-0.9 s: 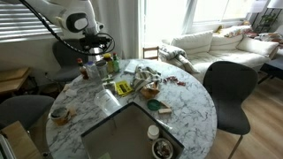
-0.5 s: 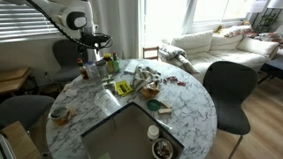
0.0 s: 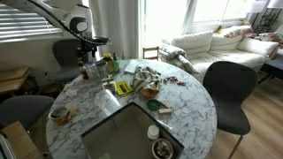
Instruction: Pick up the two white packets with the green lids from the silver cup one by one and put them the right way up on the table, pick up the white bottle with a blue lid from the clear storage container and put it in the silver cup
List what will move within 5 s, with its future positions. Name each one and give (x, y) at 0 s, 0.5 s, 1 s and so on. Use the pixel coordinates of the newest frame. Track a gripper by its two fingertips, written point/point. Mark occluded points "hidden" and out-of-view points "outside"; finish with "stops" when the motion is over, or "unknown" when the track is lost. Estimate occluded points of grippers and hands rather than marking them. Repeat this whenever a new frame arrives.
white bottle with blue lid: (92, 70) (92, 70) (92, 70) (92, 70) (92, 68) (91, 60) (92, 52) (96, 53) (97, 58) (98, 63) (99, 67)
gripper: (93, 57)/(83, 61) (93, 58)/(84, 63) (93, 60)/(86, 64) (93, 62)/(89, 65) (92, 60)/(88, 62) (90, 50)/(86, 52) (92, 42)/(87, 44) (96, 44)/(91, 46) (98, 49)/(93, 51) (99, 55)/(94, 56) (99, 58)/(95, 59)

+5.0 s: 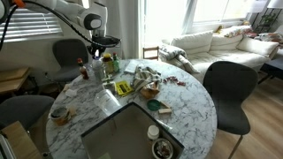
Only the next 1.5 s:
gripper: (99, 58)/(95, 59) (102, 53)/(93, 55) (105, 45)/(93, 48) (106, 42)/(93, 43)

